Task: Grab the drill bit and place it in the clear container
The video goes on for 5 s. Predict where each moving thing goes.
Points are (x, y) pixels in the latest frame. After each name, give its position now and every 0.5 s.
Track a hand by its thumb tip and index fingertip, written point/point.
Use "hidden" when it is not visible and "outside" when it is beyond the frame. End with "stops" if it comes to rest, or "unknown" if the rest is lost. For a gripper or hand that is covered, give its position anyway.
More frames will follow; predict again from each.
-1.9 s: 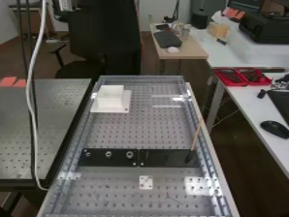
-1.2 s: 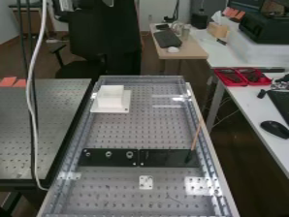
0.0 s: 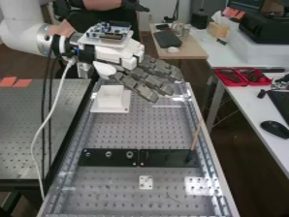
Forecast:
five-fingered robot hand: (160, 78)/(182, 78) (163, 108)/(182, 110) (165, 135)/(181, 138) (168, 140)/(178, 139) (169, 142)/(180, 140) (170, 143)/(180, 141) (171, 144)/(180, 142) (171, 145)/(180, 143) (171, 146)/(180, 144) stops
human hand in black glove on the left: (140, 6)/(149, 10) (143, 14)/(152, 17) (146, 20)/(155, 24) (150, 24)/(158, 27) (151, 25)/(160, 28) (151, 26)/(159, 29) (151, 27)/(159, 30) (151, 28)/(159, 31) (151, 28)/(159, 32) stops

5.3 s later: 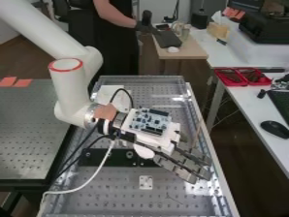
five-fingered robot hand: (171, 148)/(180, 147) (171, 111)/(179, 108) (171, 74)/(179, 70) (169, 39)/(177, 34) (165, 41)/(174, 36) (167, 60)/(176, 56) (167, 74)/(178, 71) (168, 84)/(181, 81) (167, 78)/(187, 74) (163, 50)/(186, 45) (156, 30)/(181, 26)
human hand in black glove on the left: (152, 30)/(159, 34) outside outside outside outside (150, 13)/(158, 16) (150, 14)/(158, 17) (150, 17)/(158, 20) (148, 7)/(157, 10) outside outside
bare human hand on the right: (141, 43)/(140, 48) outside outside outside outside outside outside outside (146, 39)/(147, 46) outside outside

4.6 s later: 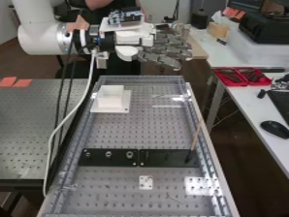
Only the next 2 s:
five-fingered robot hand: (163, 44)/(186, 38) (154, 27)/(179, 23) (147, 12)/(174, 9) (141, 6)/(170, 2) (139, 5)/(170, 1)

